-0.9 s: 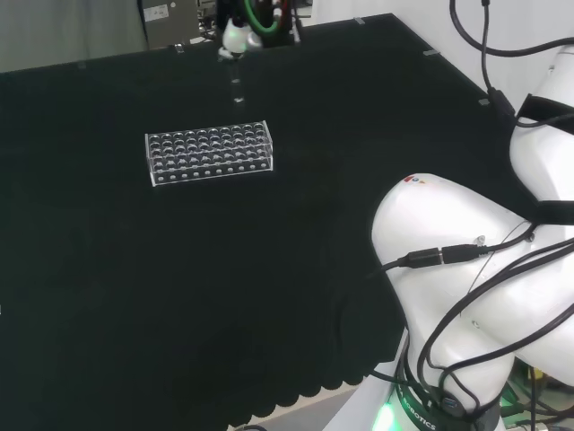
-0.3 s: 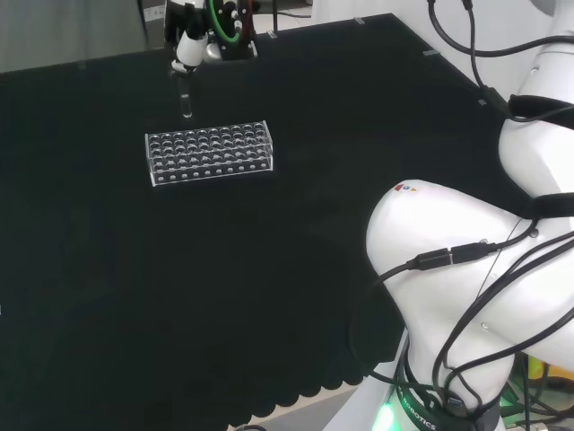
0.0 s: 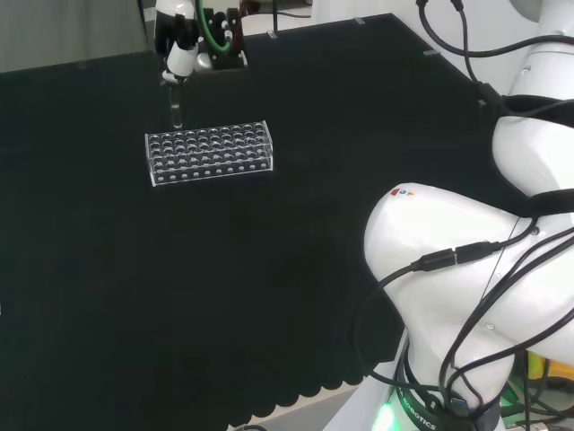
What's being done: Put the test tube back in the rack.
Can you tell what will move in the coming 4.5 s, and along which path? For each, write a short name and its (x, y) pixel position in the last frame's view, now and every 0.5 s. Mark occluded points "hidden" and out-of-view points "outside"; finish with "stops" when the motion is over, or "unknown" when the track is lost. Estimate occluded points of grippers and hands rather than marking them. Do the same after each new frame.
clear glass test tube: (175, 103) (161, 114) (162, 123) (168, 128) (165, 132) (167, 138) (166, 141) (167, 145) (166, 152) (163, 160)
robot's hand: (175, 77) (161, 89) (161, 98) (167, 103) (163, 105) (168, 112) (165, 112) (166, 116) (168, 129) (158, 137)

